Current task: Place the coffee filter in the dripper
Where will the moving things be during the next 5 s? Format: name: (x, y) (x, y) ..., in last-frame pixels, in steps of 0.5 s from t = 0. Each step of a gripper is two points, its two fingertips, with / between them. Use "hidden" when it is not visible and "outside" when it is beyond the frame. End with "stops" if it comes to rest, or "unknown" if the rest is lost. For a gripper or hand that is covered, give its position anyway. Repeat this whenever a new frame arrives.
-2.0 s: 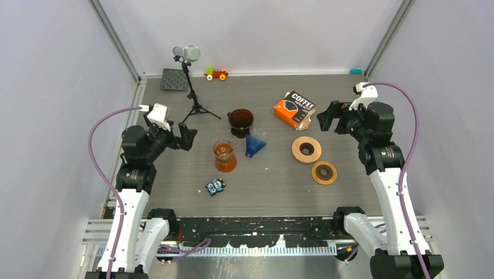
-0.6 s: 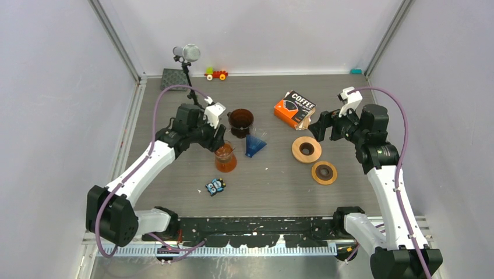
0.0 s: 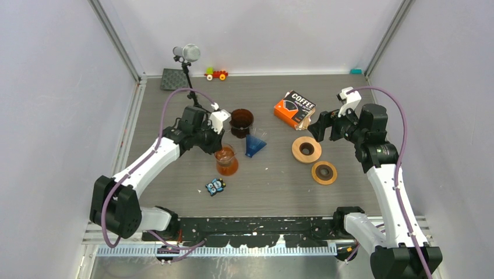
amber glass carafe: (226, 160) (228, 169) (235, 169) stops
wooden ring with dark centre: (324, 173) (324, 173) (324, 173) (324, 173) (322, 172) (320, 172) (304, 158) (283, 140) (268, 130) (258, 128) (248, 126)
robot's left gripper: (220, 147)/(222, 148) (222, 156)/(223, 156) (230, 154)/(231, 155) (229, 155)/(232, 159) (225, 147)/(233, 158) (221, 140)/(229, 154) (233, 142)/(240, 155) (256, 133)/(264, 140) (264, 134)/(267, 135) (261, 133)/(262, 134) (240, 127)/(241, 130)
robot's right gripper: (309, 127)/(328, 120) (311, 130)/(330, 124) (317, 166)/(331, 155) (319, 180)/(326, 172) (318, 180)/(322, 175) (317, 175)/(317, 175) (300, 152)/(300, 152) (274, 133)/(274, 133) (269, 134)/(270, 134) (268, 143)/(275, 131) (271, 127)/(283, 117)

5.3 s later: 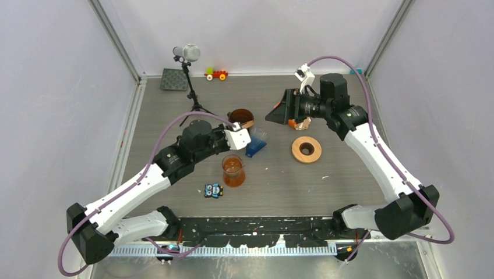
wooden ring with dark centre: (243, 126) (244, 125) (246, 124) (246, 123) (243, 130) (239, 139) (230, 154) (231, 160) (232, 161) stops
robot's left gripper: (232, 130)/(233, 133) (236, 128)/(237, 131) (239, 126)/(240, 129) (240, 128)/(240, 130) (234, 125)/(238, 148) (221, 116)/(236, 141) (226, 111)/(242, 134) stops
robot's right gripper: (266, 118)/(277, 116) (255, 117)/(262, 122) (252, 120)/(256, 124) (253, 121)/(253, 121) (261, 117)/(262, 118) (242, 137)/(243, 138) (235, 148)/(236, 148) (236, 155)/(237, 155) stops

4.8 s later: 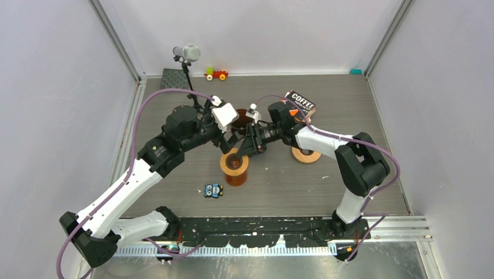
clear cone dripper: hidden hidden hidden hidden (259, 138) (259, 138) (259, 138) (259, 138) (260, 137) (265, 135) (279, 130)
robot's right gripper: (237, 155)/(240, 156) (237, 153)/(240, 154) (235, 149)/(240, 149) (245, 133)/(253, 132) (261, 125)/(270, 119) (262, 134)/(268, 129) (261, 133)/(265, 128) (261, 135)/(264, 132) (262, 135)/(263, 134) (270, 133)/(270, 132) (283, 128)/(283, 128)

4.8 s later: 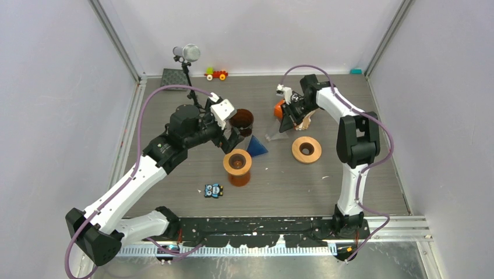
clear cone dripper: (276, 133) (286, 126) (267, 141) (251, 144) (243, 143) hidden hidden hidden (243, 146) stops
robot's left gripper: (228, 117)/(244, 137) (223, 115)/(241, 132) (215, 113)/(236, 124) (231, 112)/(246, 120) (236, 122)/(247, 130) (238, 127)/(245, 133) (239, 129)/(244, 134) (242, 134)/(243, 135) (237, 140)/(238, 141) stops
robot's right gripper: (280, 131)/(280, 131) (290, 128)/(291, 127) (277, 143)/(277, 142) (260, 157)/(260, 156) (254, 155)/(254, 154) (252, 156)/(251, 155) (251, 154)/(250, 153) (250, 156)/(250, 155) (247, 161)/(247, 160) stops

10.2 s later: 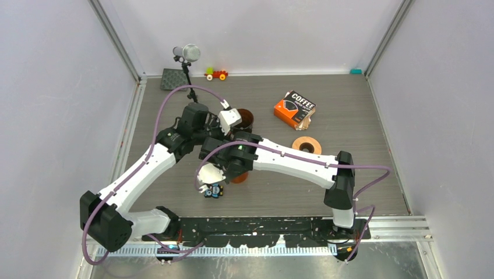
robot's left gripper: (233, 144)/(233, 145) (232, 144)/(232, 145) (232, 143)/(232, 144) (232, 143)/(232, 144) (232, 142)/(232, 142) (232, 142)/(232, 142) (230, 141)/(230, 142) (227, 140)/(227, 140) (225, 138)/(226, 140) (219, 139)/(222, 144) (214, 144)/(219, 151)
robot's right gripper: (242, 162)/(242, 161) (242, 162)/(241, 162) (241, 162)/(241, 161) (241, 161)/(241, 160) (241, 159)/(241, 159) (241, 159)/(241, 159) (241, 159)/(240, 158) (239, 158)/(238, 156) (237, 159)/(234, 154) (236, 157)/(233, 150) (237, 155)/(235, 147)

